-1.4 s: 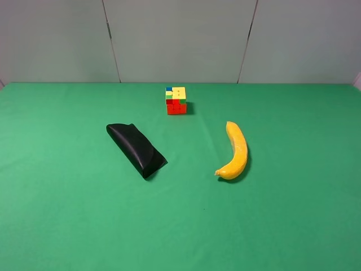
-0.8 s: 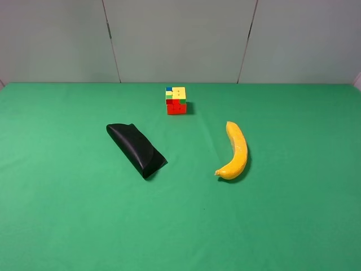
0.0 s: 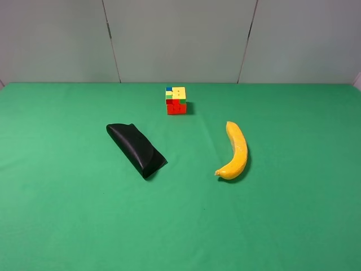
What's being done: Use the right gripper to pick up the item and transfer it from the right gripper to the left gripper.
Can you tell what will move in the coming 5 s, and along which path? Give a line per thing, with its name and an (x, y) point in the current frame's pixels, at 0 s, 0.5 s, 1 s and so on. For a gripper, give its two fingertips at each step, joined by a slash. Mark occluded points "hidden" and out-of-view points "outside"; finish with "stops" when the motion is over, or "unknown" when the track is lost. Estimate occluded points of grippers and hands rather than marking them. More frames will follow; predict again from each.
yellow banana: (237, 152) (237, 152) (237, 152) (237, 152) (237, 152) (238, 153) (238, 153) (239, 154) (242, 147) (246, 134) (245, 121)
right gripper: outside outside outside (234, 138)/(274, 132) (223, 145)/(262, 139) (222, 156)/(257, 150) (227, 156)/(252, 151) (232, 157)/(247, 152) (235, 149)/(251, 145) (238, 136)/(255, 132) (234, 124)/(252, 119)

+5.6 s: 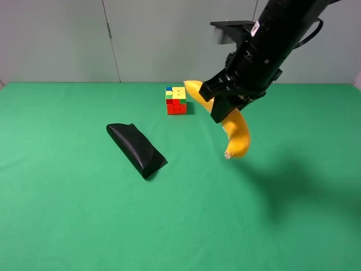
yellow banana: (226, 116) (215, 111) (204, 106) (203, 105) (197, 104) (197, 104) (195, 105) (192, 106) (191, 105) (189, 107) (187, 109)
left gripper: outside outside (63, 90)/(28, 106) (94, 54)/(71, 86) (133, 68)/(105, 97) (153, 57)/(125, 86) (179, 55)/(147, 84) (190, 62)/(158, 89) (190, 64)/(166, 94) (186, 68)/(170, 88) (183, 70)/(171, 86)
right gripper: (215, 121)/(234, 114) (204, 116)/(223, 108) (193, 111)/(212, 102) (192, 111)/(210, 101) (186, 109)/(204, 99) (186, 109)/(204, 99) (184, 109)/(202, 100) (182, 111)/(200, 101) (181, 111)/(199, 101) stops

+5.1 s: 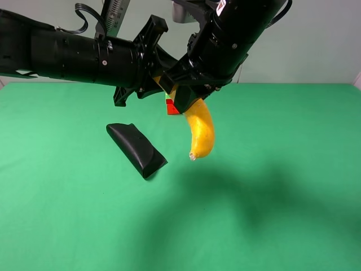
yellow banana: (187, 109) (184, 112) (184, 112) (184, 112) (184, 112) (184, 113) (184, 113) (181, 112) (169, 103) (106, 110) (75, 113)
left gripper: (183, 71)/(171, 86) (185, 74)/(171, 88) (185, 74)/(171, 88) (185, 74)/(171, 88) (186, 74)/(171, 88) (186, 75)/(171, 88) (186, 75)/(171, 88) (183, 73)/(169, 87) (170, 64)/(155, 78) (114, 70)/(93, 80) (86, 81)/(67, 86)
right gripper: (178, 112)/(196, 102) (173, 114)/(210, 94) (203, 97)/(245, 72) (235, 73)/(280, 47) outside outside outside outside outside outside outside

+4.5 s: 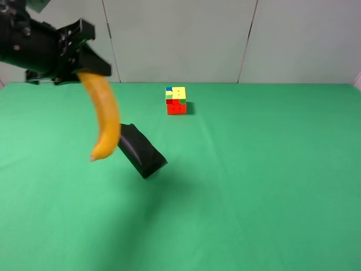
yellow banana: (104, 110) (74, 113) (44, 117) (58, 123) (62, 131) (78, 132) (89, 138) stops
left gripper: (111, 71)/(90, 80) (85, 81)/(67, 86) (60, 92)/(43, 92) (75, 103)/(59, 102) (80, 113)/(65, 111) (90, 112)/(58, 115) (89, 104)/(52, 107) (66, 80)/(24, 84) (45, 63)/(0, 68) outside outside

